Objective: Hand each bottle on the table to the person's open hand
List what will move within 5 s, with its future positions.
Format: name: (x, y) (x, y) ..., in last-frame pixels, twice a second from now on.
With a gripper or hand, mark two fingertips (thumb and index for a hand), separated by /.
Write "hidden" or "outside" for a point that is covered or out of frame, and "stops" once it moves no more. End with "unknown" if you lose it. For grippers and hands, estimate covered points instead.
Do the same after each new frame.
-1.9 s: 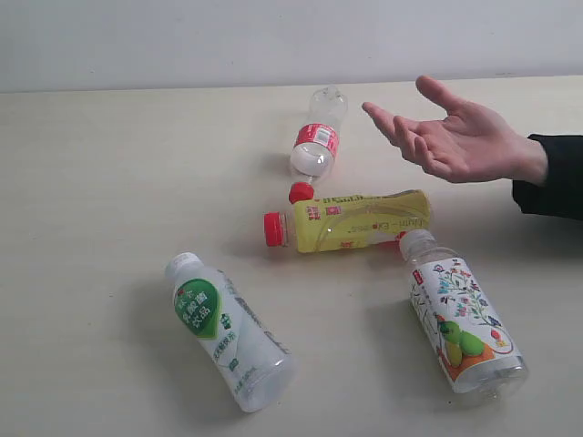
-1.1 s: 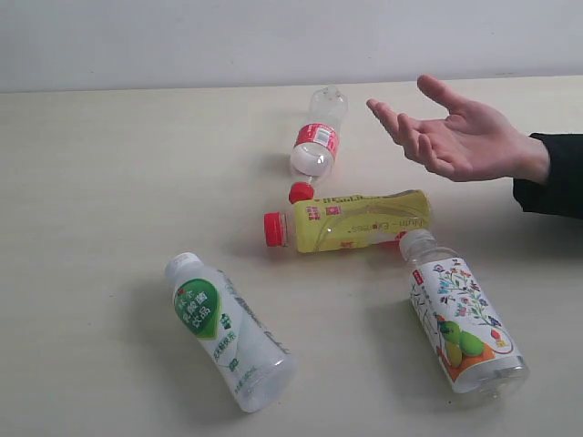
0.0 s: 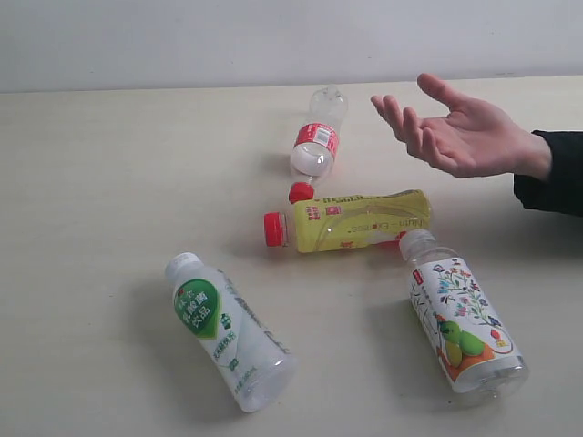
person's hand: (421, 77)/(373, 98) (420, 79)/(373, 98) (420, 79)/(374, 97) (419, 80)/(375, 97) (418, 82)/(376, 97) (417, 84)/(377, 98) (417, 85)/(378, 98) (416, 86)/(378, 99) (416, 88)/(379, 101) stops
robot's right gripper: outside outside outside (567, 1)/outside (555, 40)/(558, 38) (439, 53)/(440, 53) (480, 23)/(480, 22) (399, 224)/(399, 223) (280, 341)/(306, 305) (209, 313)/(267, 269) (195, 339)/(252, 284)

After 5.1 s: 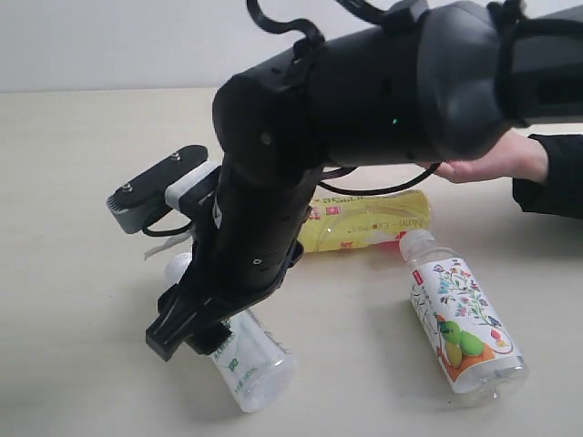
white bottle with green label: (231, 331) (231, 331) (229, 335) (227, 338) (223, 309) (287, 240) (455, 140) (504, 128) (473, 123) (460, 131) (455, 144)
person's hand: (416, 91)/(380, 103) (415, 91)/(380, 103) (414, 90)/(379, 102) (415, 88)/(380, 101) (414, 92)/(380, 103) (414, 96)/(378, 108) (418, 98)/(374, 115) (419, 99)/(374, 117) (423, 99)/(378, 113) (425, 100)/(379, 113) (427, 102)/(380, 113)
robot's right gripper: (192, 343)/(249, 286) (194, 356)/(249, 299) (198, 372)/(250, 316) (202, 366)/(246, 321) (187, 352)/(237, 307) (238, 258)/(297, 214) (424, 144)/(490, 118) (486, 132)/(549, 123) (431, 137)/(484, 130) (419, 157)/(470, 150) (418, 156)/(468, 149)

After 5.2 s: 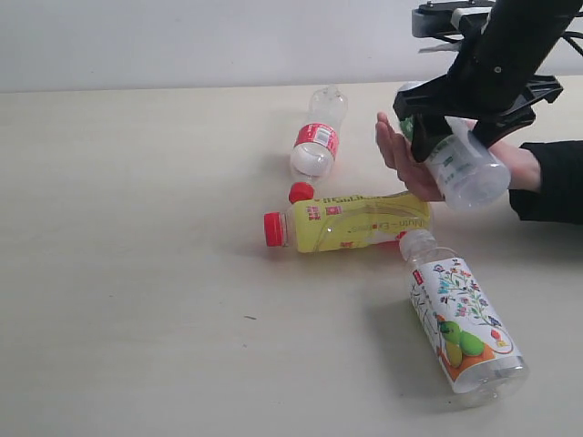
person's hand: (428, 103)/(380, 114) (428, 103)/(382, 113) (428, 103)/(383, 113) (429, 97)/(384, 112) (431, 87)/(385, 110) (437, 79)/(387, 108) outside outside outside outside outside
robot's right gripper: (415, 156)/(472, 149) (413, 157)/(473, 148) (430, 108)/(496, 99) (565, 57)/(566, 57) outside outside stops

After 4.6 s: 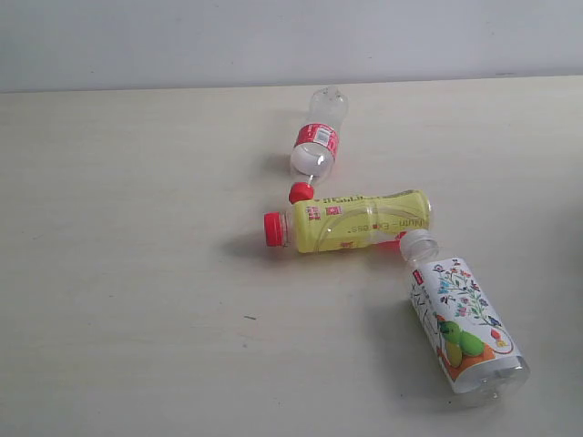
person's hand: outside (530, 0)/(501, 3) (485, 37)/(445, 55) (420, 90)/(363, 130) (418, 92)/(358, 129) (420, 87)/(361, 120) (421, 85)/(362, 119) (421, 85)/(362, 119) (420, 86)/(363, 119) (420, 86)/(366, 119) (421, 86)/(367, 117)
robot's right gripper: outside outside outside outside (569, 130)/(570, 130) (525, 250)/(525, 249) (553, 242)/(553, 242) (473, 292)/(545, 260) (410, 301)/(486, 275) (399, 307)/(472, 284) (402, 306)/(469, 285)

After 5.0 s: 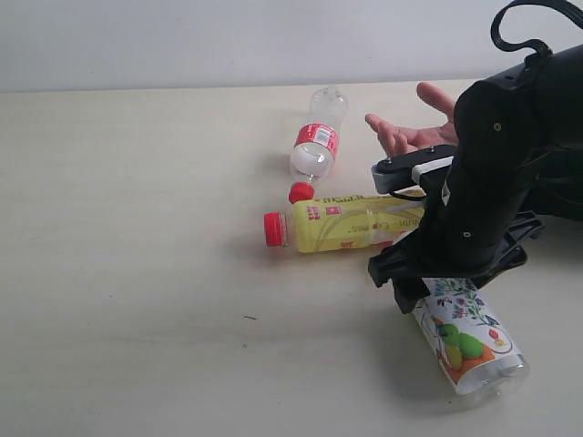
clear bottle with fruit label: (461, 319) (455, 320) (459, 321) (461, 322) (477, 325) (499, 203) (490, 168) (474, 154) (461, 143) (458, 143) (454, 143)
person's hand: (421, 86)/(367, 117) (421, 86)/(367, 117) (420, 86)/(367, 117) (420, 86)/(367, 117) (420, 86)/(367, 117) (420, 91)/(366, 121) (423, 94)/(370, 122) (427, 96)/(375, 122) (431, 98)/(380, 122) (435, 98)/(384, 120) (439, 98)/(388, 118)
robot's right gripper: (402, 306)/(469, 285) (409, 306)/(462, 289) (405, 321)/(467, 301) (412, 322)/(465, 304) (424, 325)/(480, 305) (442, 216)/(505, 192) (430, 125)/(490, 115) (419, 139)/(473, 125) (413, 136)/(467, 124) (407, 134)/(468, 120) (404, 132)/(468, 118)

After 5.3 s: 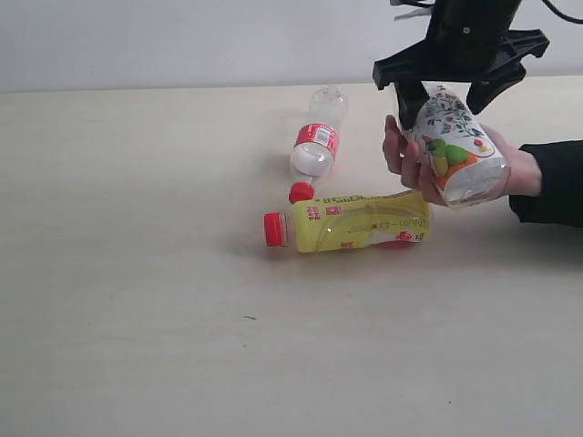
person's hand: (442, 98)/(390, 117) outside outside outside outside outside outside outside (490, 20)/(434, 57) (439, 68)/(379, 112) (427, 78)/(366, 122)
robot's right gripper: (405, 123)/(470, 109) (461, 61)/(498, 53) outside outside stops

